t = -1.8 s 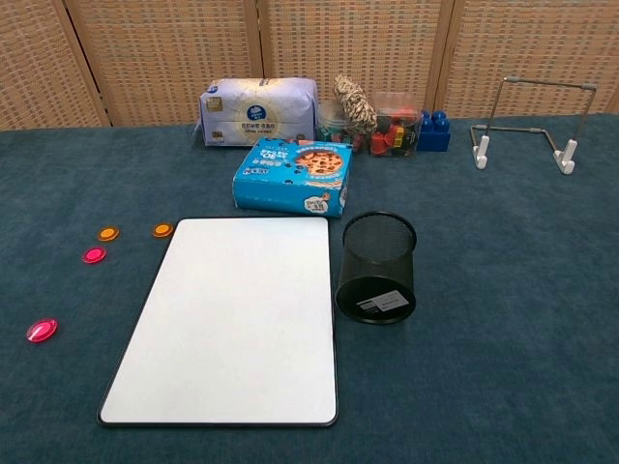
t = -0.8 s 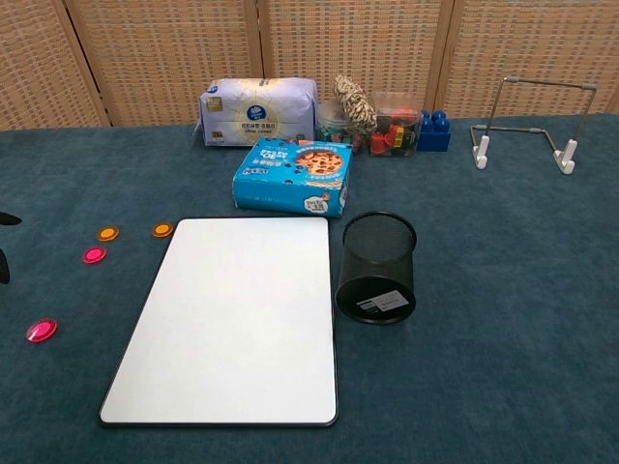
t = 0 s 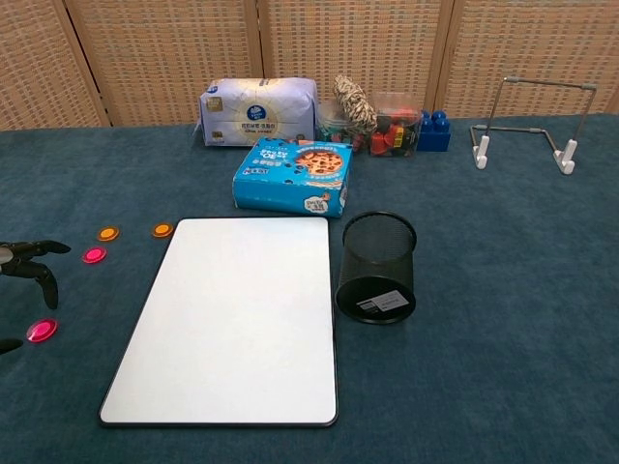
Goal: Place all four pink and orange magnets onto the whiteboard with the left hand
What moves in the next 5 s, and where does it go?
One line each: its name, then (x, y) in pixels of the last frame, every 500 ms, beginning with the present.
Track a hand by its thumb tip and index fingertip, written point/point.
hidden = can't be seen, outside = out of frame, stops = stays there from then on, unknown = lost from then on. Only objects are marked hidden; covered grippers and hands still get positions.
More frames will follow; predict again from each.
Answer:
pink round magnet: (42, 331) (42, 331) (38, 334) (106, 344) (192, 356) stops
orange round magnet: (162, 230) (162, 230) (162, 230) (162, 230) (162, 230) (162, 230) (162, 230) (162, 230) (160, 233) (170, 221) (213, 263)
left robot hand: (21, 342)/(53, 307) (31, 348)/(61, 314) (33, 349)/(53, 321) (92, 355)/(117, 319) (166, 362)/(201, 314) (136, 241)/(166, 202) (144, 237)/(159, 212) (154, 244)/(167, 218) (156, 244)/(163, 224) (165, 231)/(174, 212) (198, 270)/(228, 221)

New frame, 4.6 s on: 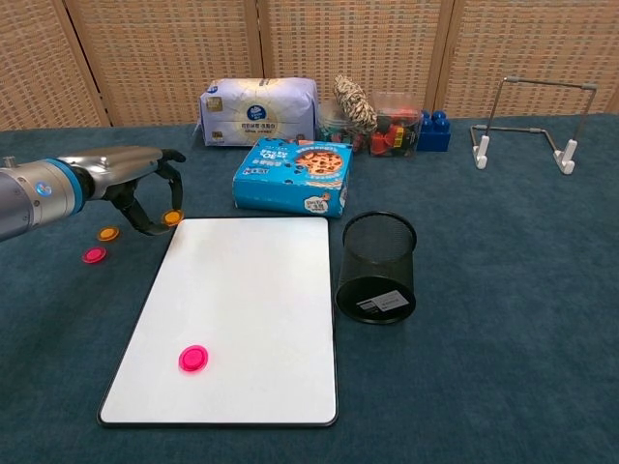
orange round magnet: (172, 218) (223, 274) (264, 319) stops
pink round magnet: (94, 255) hidden hidden (94, 255) (94, 255) (94, 255) (90, 258) (99, 244) (138, 279) (165, 307) (165, 307)
left robot hand: (167, 228)/(177, 209) (206, 281)/(241, 224) (214, 310)/(263, 235) (105, 256)/(129, 228) (54, 264)/(77, 237) (84, 268)/(103, 244) (88, 270)/(101, 249) (97, 257)/(109, 236) (133, 284)/(153, 256) (141, 284)/(175, 233) (103, 248)/(131, 202)

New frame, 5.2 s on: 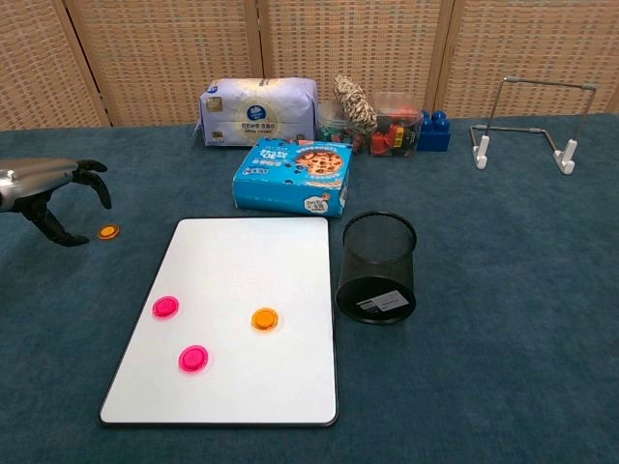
orange round magnet: (108, 232) (108, 232) (108, 232) (108, 232) (110, 233) (157, 227) (213, 249) (224, 267) (224, 270) (228, 271) (229, 275)
left robot hand: (88, 240)/(108, 208) (98, 231)/(112, 212) (98, 237)/(111, 220) (100, 243)/(111, 224) (103, 242)/(113, 225) (151, 235)/(162, 218) (205, 259)/(217, 241) (217, 278)/(230, 260) (216, 279)/(228, 262) (220, 276)/(234, 256) (221, 265)/(243, 233)

